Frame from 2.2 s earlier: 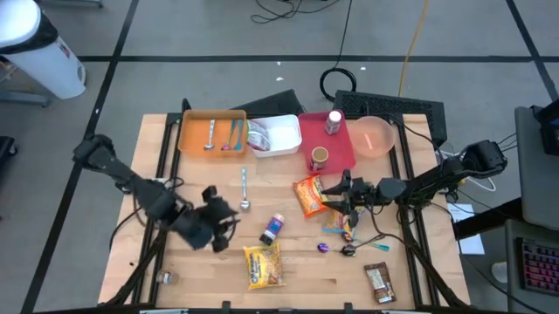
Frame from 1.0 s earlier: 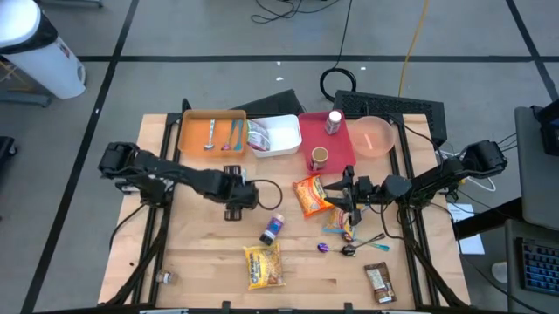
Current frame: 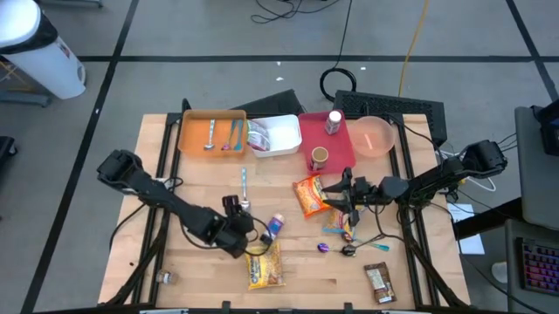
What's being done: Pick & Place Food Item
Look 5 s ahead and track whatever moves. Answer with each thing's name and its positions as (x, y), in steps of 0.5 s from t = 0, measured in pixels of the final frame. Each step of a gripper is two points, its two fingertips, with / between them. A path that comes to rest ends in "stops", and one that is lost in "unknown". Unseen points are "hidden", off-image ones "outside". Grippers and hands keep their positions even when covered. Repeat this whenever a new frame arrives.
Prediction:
spoon with white and blue handle: (245, 190) (245, 190) (245, 190) (244, 190) (244, 189) (243, 186) (242, 182) (239, 171) (243, 159) (262, 166) (238, 154)
robot's left gripper: (248, 213)/(250, 226) (248, 211)/(251, 223) (243, 204)/(245, 213) (243, 198)/(246, 208) (243, 197)/(245, 206) (236, 197)/(237, 198) (234, 198)/(234, 198) (233, 183)/(233, 183) (235, 164)/(235, 164) (272, 185)/(272, 185) (241, 170)/(241, 170)

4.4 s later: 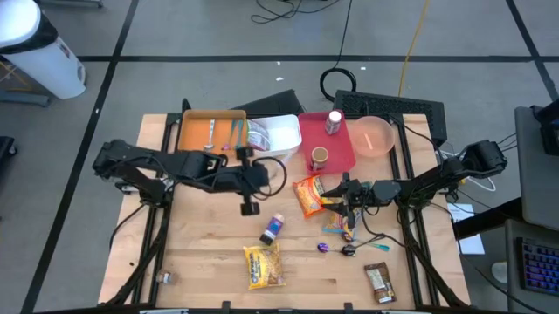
spoon with white and blue handle: (267, 168) (243, 156) (225, 150) (220, 149) (221, 147) (222, 145) (222, 143) (221, 142) (221, 142) hidden (211, 135)
small silver spoon: (211, 136) (211, 136) (211, 136) (211, 136) (211, 136) (211, 136) (211, 136) (211, 136) (211, 136) hidden (229, 135)
robot's left gripper: (270, 180)/(270, 180) (250, 175)/(250, 175) (219, 160)/(219, 160) (220, 156)/(220, 156) (225, 155)/(225, 155) (224, 154)/(224, 154) (226, 153)/(227, 156) (225, 151)/(227, 159) (224, 150)/(226, 159) (230, 144)/(233, 153) (233, 147)/(235, 157)

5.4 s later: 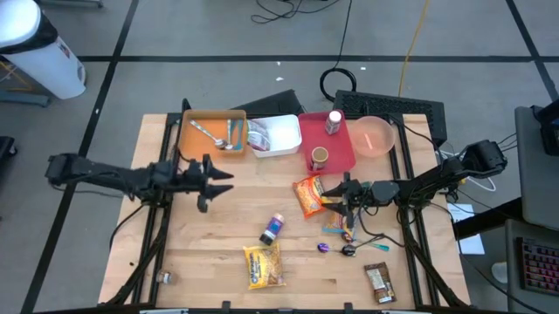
robot's left gripper: (234, 176)/(234, 186) (233, 182)/(231, 192) (232, 173)/(232, 184) (248, 160)/(250, 171) (270, 172)/(271, 183) (276, 197)/(275, 208) (276, 204)/(274, 215) stops
robot's right gripper: (321, 204)/(320, 195) (320, 197)/(321, 189) (320, 194)/(321, 185) (320, 190)/(320, 181) (321, 202)/(319, 193) (311, 227)/(310, 217) (307, 227)/(306, 219) (316, 215)/(315, 207) (315, 208)/(315, 208) (315, 215)/(315, 213) (314, 212)/(313, 206)

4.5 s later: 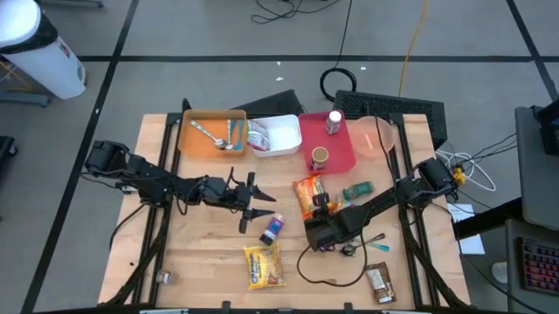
orange snack bag: (311, 196) (312, 195) (313, 193) (314, 193) (307, 199) (302, 201) (295, 204) (293, 208) (292, 208) (292, 208) (291, 203)
robot's left gripper: (276, 201)/(275, 212) (276, 201)/(275, 212) (276, 201)/(275, 213) (276, 200)/(275, 212) (276, 200)/(275, 212) (275, 200)/(274, 211) (278, 202)/(278, 214) (288, 203)/(288, 214) (288, 200)/(288, 204) (288, 202)/(288, 202) (287, 194)/(287, 194)
robot's right gripper: (315, 215)/(315, 213) (314, 212)/(313, 206) (314, 207)/(314, 204) (314, 206)/(314, 206) (305, 211)/(305, 211) (300, 209)/(300, 209) (296, 201)/(296, 201) (294, 202)/(294, 202) (292, 205)/(292, 205) (292, 206)/(292, 203) (295, 211)/(296, 198)

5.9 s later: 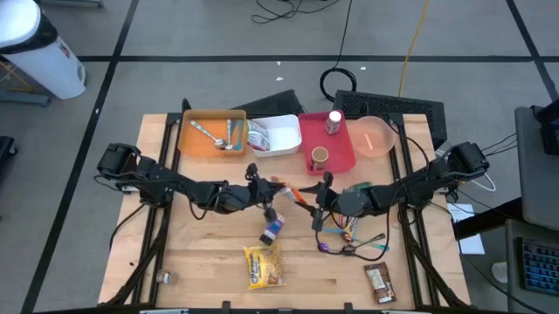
orange snack bag: (289, 192) (289, 193) (290, 194) (292, 195) (297, 200) (301, 206) (302, 208) (302, 208) (302, 208) (296, 207) (291, 174)
robot's left gripper: (286, 184)/(286, 184) (286, 182)/(286, 182) (286, 183)/(287, 185) (296, 186)/(296, 195) (294, 183)/(293, 198) (298, 189)/(296, 203) (301, 196)/(299, 210) (296, 193)/(294, 206) (295, 199)/(295, 200) (292, 199)/(292, 199) (284, 187)/(284, 187)
robot's right gripper: (295, 202)/(298, 191) (296, 200)/(298, 195) (297, 198)/(297, 198) (298, 199)/(298, 199) (302, 199)/(302, 199) (303, 202)/(303, 202) (302, 206)/(302, 206) (302, 206)/(302, 206) (302, 206)/(302, 206) (302, 209)/(302, 206) (302, 199)/(305, 186)

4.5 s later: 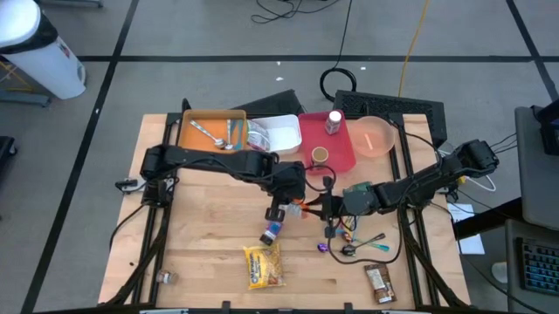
orange snack bag: (296, 207) (291, 174) (285, 141) (281, 116) (279, 126) (278, 136) (279, 114) (281, 111) (282, 118) stops
robot's left gripper: (292, 199)/(292, 199) (284, 187)/(284, 187) (283, 141)/(283, 141) (277, 104)/(277, 104) (277, 123)/(277, 123) (278, 135)/(278, 135) (271, 105)/(271, 105) (277, 106)/(277, 106) (277, 112)/(277, 112) stops
robot's right gripper: (302, 209)/(302, 206) (302, 199)/(305, 186) (302, 195)/(306, 182) (306, 197)/(309, 184) (305, 189)/(310, 177) (302, 178)/(306, 167) stops

